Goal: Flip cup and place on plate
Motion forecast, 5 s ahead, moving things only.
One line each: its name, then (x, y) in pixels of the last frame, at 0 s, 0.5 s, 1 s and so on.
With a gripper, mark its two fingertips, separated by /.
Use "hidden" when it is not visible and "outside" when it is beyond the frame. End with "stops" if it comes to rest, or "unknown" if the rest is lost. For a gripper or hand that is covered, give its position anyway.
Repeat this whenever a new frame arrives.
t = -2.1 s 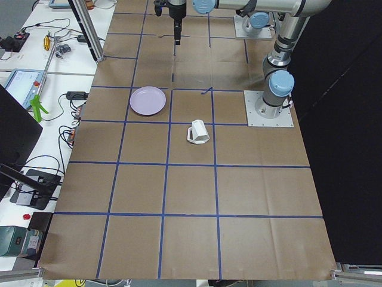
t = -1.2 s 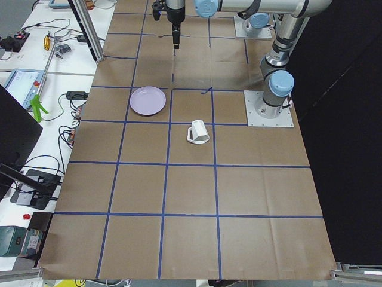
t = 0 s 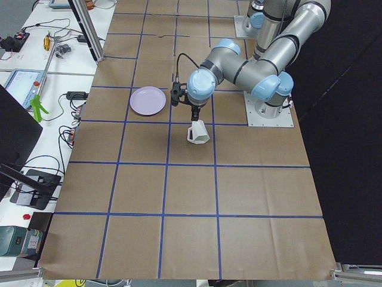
white faceted mug: (199, 132) (199, 132) (199, 132) (198, 132) (198, 131) (198, 130) (198, 130) (197, 130) (197, 130) (198, 129) (196, 117)
robot's left gripper: (195, 114)/(197, 94) (198, 136)/(202, 118) (194, 144)/(198, 129) (195, 140)/(198, 126) (195, 137)/(196, 125) (195, 137)/(196, 126) (196, 134)/(197, 124) (197, 133)/(198, 124) (200, 130)/(201, 128) (201, 131)/(201, 131) (200, 122)/(200, 122)

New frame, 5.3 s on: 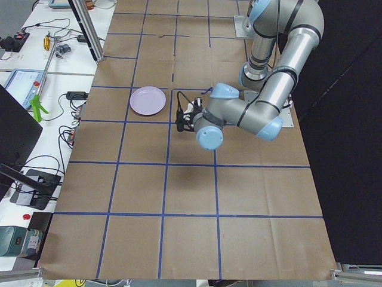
white faceted mug: (195, 109) (178, 92) (163, 78) (153, 75) (148, 77) (148, 84) (149, 91) stops
robot's left gripper: (195, 107)/(195, 106) (180, 81)/(180, 80) (166, 65)/(166, 65) (155, 61)/(155, 61) (151, 69)/(151, 69) (151, 79)/(152, 79) (153, 83)/(153, 83) (149, 87)/(152, 84) (144, 85)/(152, 76) (156, 66)/(162, 56) (171, 46)/(173, 35)

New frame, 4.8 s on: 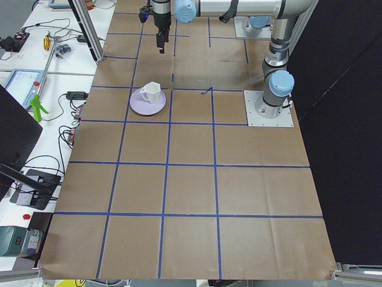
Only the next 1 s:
robot's left gripper: (163, 54)/(167, 43) (177, 43)/(180, 31) (180, 43)/(181, 31)

